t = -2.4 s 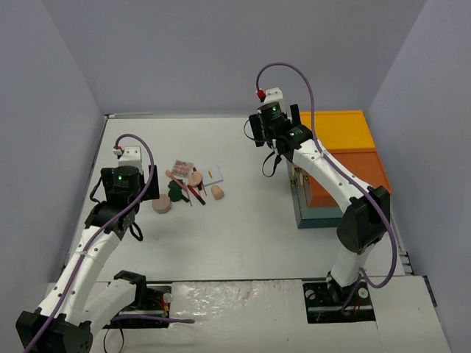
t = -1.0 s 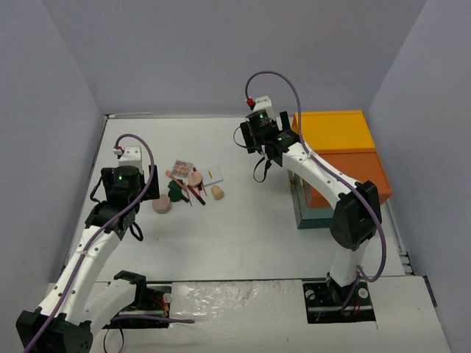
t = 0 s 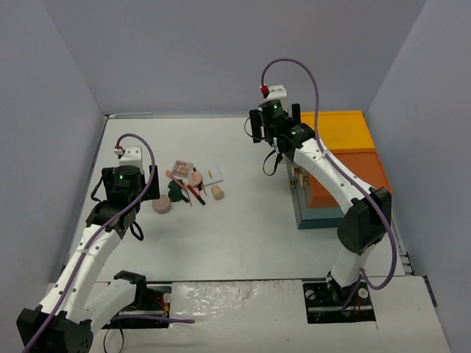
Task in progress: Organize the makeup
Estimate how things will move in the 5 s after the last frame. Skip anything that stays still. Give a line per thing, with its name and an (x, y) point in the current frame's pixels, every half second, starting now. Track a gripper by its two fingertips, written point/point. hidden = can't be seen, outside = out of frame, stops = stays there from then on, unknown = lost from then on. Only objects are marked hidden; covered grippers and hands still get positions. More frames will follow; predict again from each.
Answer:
clear drawer with gold knob: (304, 139) (291, 140) (281, 140) stops
beige makeup sponge: (217, 192) (217, 192) (217, 192) (217, 192) hidden hidden hidden hidden (280, 143) hidden hidden
robot's right gripper: (260, 132)/(287, 129) (247, 141)/(272, 136) (235, 142)/(260, 134) (216, 149)/(238, 136) (209, 198)/(223, 187) (213, 197)/(221, 192) (218, 182)/(218, 182) (274, 118)/(275, 118) (273, 131)/(287, 129) (209, 145)/(221, 138) (197, 178)/(207, 171)

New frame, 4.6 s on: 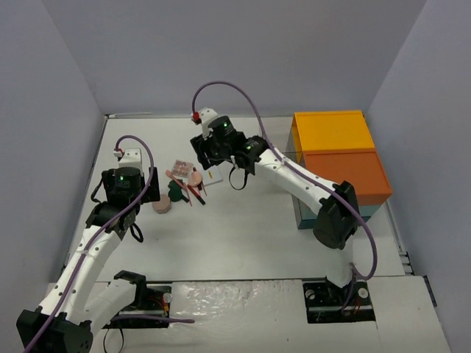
round pink powder puff: (195, 179) (195, 179) (194, 178) (192, 177) (213, 137) hidden (285, 140) stops
robot's left gripper: (122, 189)/(151, 187) (118, 189)/(147, 186) (119, 189)/(148, 186) (120, 189)/(149, 186) (120, 189)/(149, 186) (121, 189)/(150, 187) (122, 189)/(151, 187) (120, 189)/(149, 186) (113, 193)/(143, 188) stops
robot's right gripper: (200, 159)/(212, 151) (197, 180)/(207, 173) (195, 182)/(203, 176) (195, 178)/(195, 178) (203, 147)/(203, 147) (290, 123)/(290, 123) (276, 132)/(288, 130) (201, 153)/(211, 146) (177, 192)/(184, 184) (174, 194)/(181, 188) (176, 194)/(179, 191)

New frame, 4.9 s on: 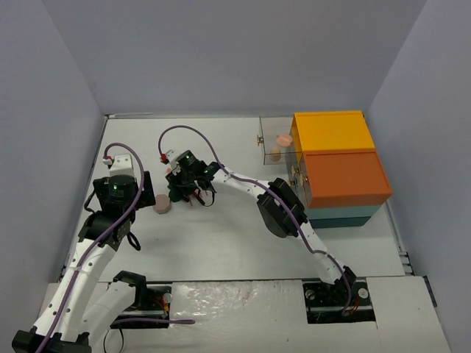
round dark green puff: (175, 195) (181, 194) (194, 165) (276, 126) (279, 137) (271, 147) stops
round dark green puff: (175, 186) (176, 184) (177, 183) (177, 183) (177, 183) (177, 183) (177, 183) (178, 182) (204, 144) (256, 124) (271, 135)
robot's left gripper: (116, 195)/(145, 190) (117, 195)/(146, 190) (124, 195)/(152, 192) (141, 187)/(168, 183) (154, 182)/(178, 178) (162, 182)/(179, 178) (171, 183)/(179, 181) (177, 185)/(177, 185) (190, 147)/(190, 147) (255, 119)/(255, 119) (268, 130)/(279, 129)
robot's right gripper: (175, 194)/(180, 190) (178, 192)/(179, 192) (189, 172)/(189, 172) (288, 113)/(288, 113) (280, 133)/(288, 132) (275, 124)/(298, 120) (278, 130)/(302, 126) (279, 135)/(303, 130) (288, 130)/(315, 126) (296, 130)/(324, 127) (295, 132)/(323, 128)

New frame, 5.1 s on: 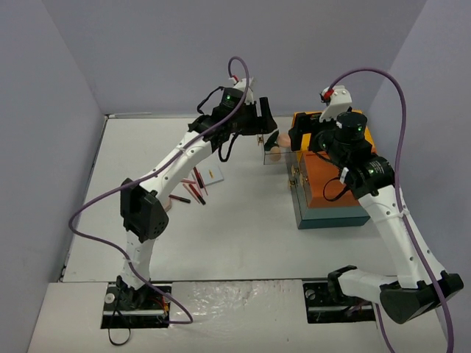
clear drawer with gold knob: (279, 140) (279, 140) (283, 140) (292, 140) hidden (316, 138) stops
clear drawer with gold knob: (322, 179) (322, 179) (322, 179) (322, 179) (322, 179) hidden hidden hidden hidden hidden (313, 179)
robot's left gripper: (261, 127)/(277, 126) (152, 139)/(180, 133) (129, 190)/(158, 187) (129, 185)/(158, 182) (130, 184)/(158, 182) (124, 166)/(155, 163) (125, 168)/(155, 165) stops
robot's right gripper: (289, 132)/(317, 127) (232, 139)/(256, 130) (232, 142)/(257, 136) (265, 140)/(290, 138) (265, 135)/(293, 131) (265, 183)/(293, 176) (275, 181)/(303, 175) (274, 184)/(302, 178) (268, 185)/(296, 178) (266, 175)/(295, 169) (267, 177)/(296, 172)

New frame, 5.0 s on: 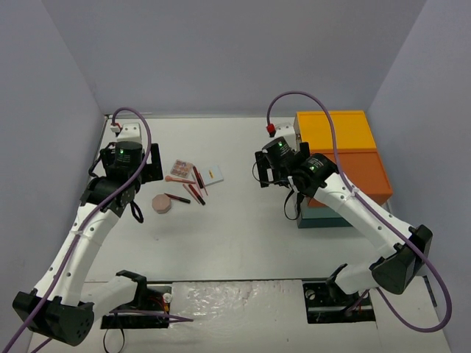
clear drawer with gold knob: (313, 179) (294, 180) (287, 180) stops
dark red lip gloss tube: (177, 198) (177, 198) (177, 198) (177, 198) (177, 198) (177, 198) (176, 193) (175, 188) (174, 188) (173, 188) (209, 184)
robot's left gripper: (125, 170)/(155, 167) (126, 171)/(156, 168) (129, 174)/(158, 172) (146, 186)/(167, 181) (174, 206)/(185, 199) (178, 206)/(184, 201) (178, 199)/(183, 194) (174, 190)/(179, 184) (173, 193)/(178, 187) (176, 192)/(177, 191) (216, 146)/(218, 145)
robot's right gripper: (267, 177)/(296, 172) (245, 183)/(271, 174) (236, 168)/(262, 157) (222, 166)/(246, 151) (239, 172)/(264, 157) (269, 168)/(297, 157) (268, 173)/(295, 160) (271, 172)/(298, 158) (274, 170)/(301, 157) (275, 170)/(303, 156) (284, 154)/(314, 143)

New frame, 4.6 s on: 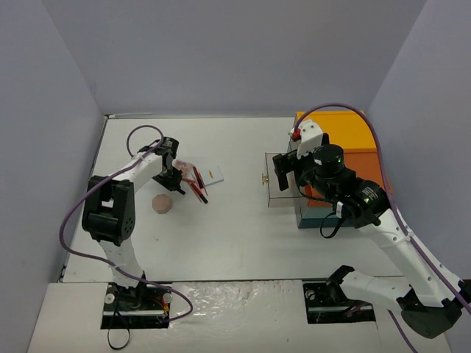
dark red lip gloss tube: (174, 187) (222, 183) (271, 179) (285, 178) (279, 176) stops
red lip gloss with black cap: (199, 193) (199, 193) (199, 193) (199, 193) (199, 193) (199, 193) hidden hidden hidden (249, 146) (271, 168)
robot's left gripper: (177, 188)/(178, 187) (236, 142)/(237, 142) (284, 163)/(288, 163) (246, 155)/(263, 153) (199, 183)/(209, 180) (203, 197)/(208, 194) (203, 199)/(205, 198) (199, 205)/(201, 204) (195, 200)/(196, 200) (236, 162)/(238, 162) (282, 172)/(284, 172)
robot's right gripper: (276, 169)/(304, 156) (286, 149)/(318, 139) (297, 140)/(332, 133) (298, 139)/(332, 131) (291, 143)/(324, 135) (289, 148)/(322, 140) (288, 150)/(321, 142) (288, 150)/(320, 142) (288, 150)/(320, 142) (292, 145)/(325, 137) (298, 141)/(333, 135)

